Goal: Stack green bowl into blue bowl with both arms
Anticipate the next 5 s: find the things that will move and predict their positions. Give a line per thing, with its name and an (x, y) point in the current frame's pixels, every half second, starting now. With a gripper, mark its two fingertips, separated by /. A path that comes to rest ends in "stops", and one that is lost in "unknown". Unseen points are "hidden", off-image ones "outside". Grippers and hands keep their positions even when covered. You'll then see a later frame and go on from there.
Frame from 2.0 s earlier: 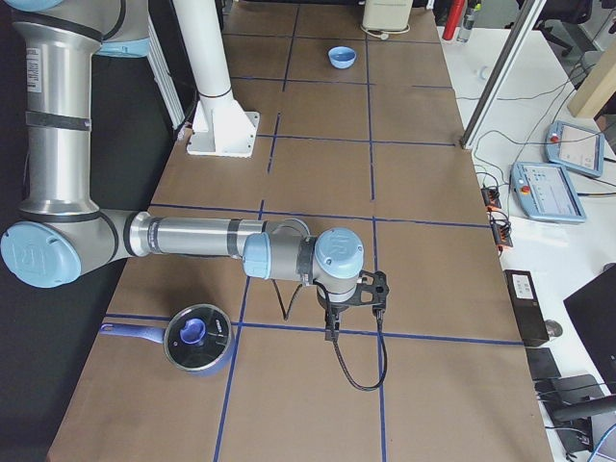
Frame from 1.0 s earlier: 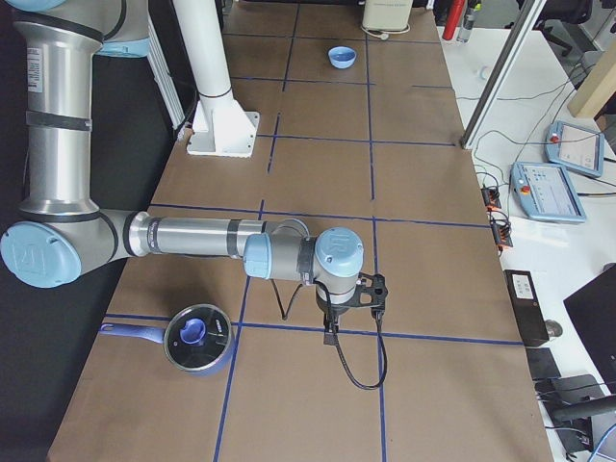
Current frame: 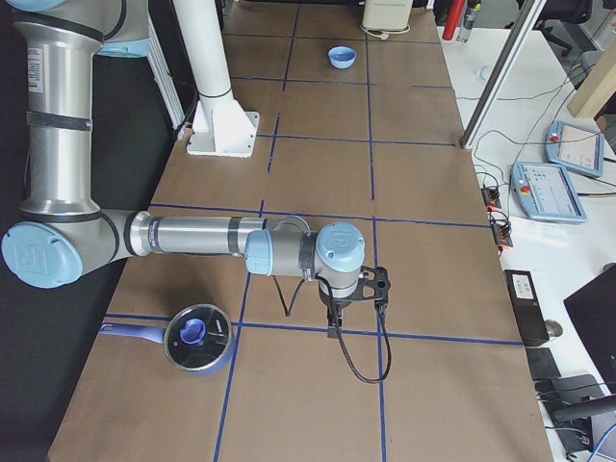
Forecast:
blue bowl: (342, 57) (342, 57) (342, 57) (342, 57) (341, 54) (345, 65) (353, 91) (342, 117) (335, 129) stops
left gripper: (334, 337)/(335, 324) (337, 332)/(338, 319) (340, 326)/(340, 314) (343, 320)/(343, 308) (345, 315)/(345, 303) (345, 314)/(345, 303) (342, 317)/(342, 306) (340, 318)/(340, 306) (339, 318)/(339, 306) (337, 311)/(338, 299) (330, 304)/(332, 291)
right gripper: outside outside outside (339, 56)/(339, 52) (339, 52)/(339, 48) (342, 61)/(342, 57) (347, 87)/(347, 83) (337, 112)/(337, 108) (332, 120)/(331, 116) (344, 100)/(339, 94) (351, 80)/(345, 74)

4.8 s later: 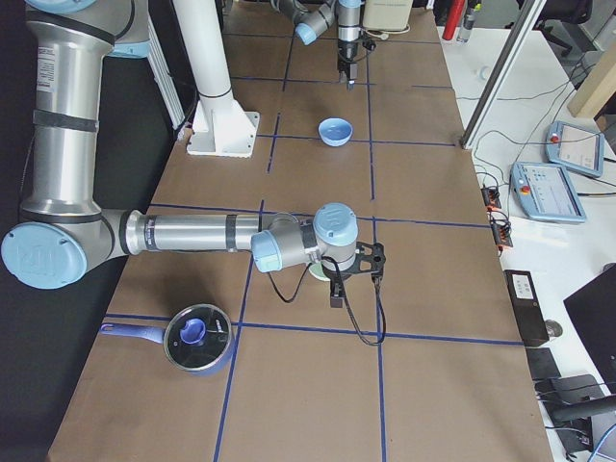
green bowl: (326, 264) (326, 264) (326, 264) (328, 258) (338, 226) (347, 193) (349, 158) (342, 136) (339, 128) stops
left gripper: (336, 307)/(337, 295) (323, 300)/(325, 287) (314, 296)/(316, 282) (315, 285)/(316, 278) (324, 252)/(325, 246) (333, 220)/(333, 215) (339, 181)/(340, 176) (335, 153)/(336, 149) (332, 142)/(333, 138) (331, 136)/(332, 132) (331, 136)/(332, 131)
right gripper: (350, 89)/(343, 83) (351, 69)/(348, 63) (352, 54)/(352, 48) (354, 48)/(354, 44) (357, 46)/(357, 40) (360, 43)/(360, 37) (359, 45)/(359, 39) (360, 38)/(360, 32) (361, 32)/(360, 27) (362, 29)/(361, 24) outside

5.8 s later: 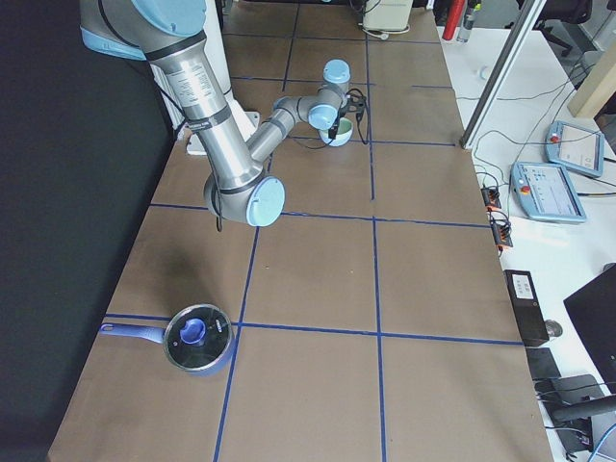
left gripper: (332, 138)/(333, 131) (349, 167)/(350, 160) (365, 197)/(367, 190) (357, 241)/(359, 233) (340, 290)/(342, 280) (327, 329)/(328, 318) stops

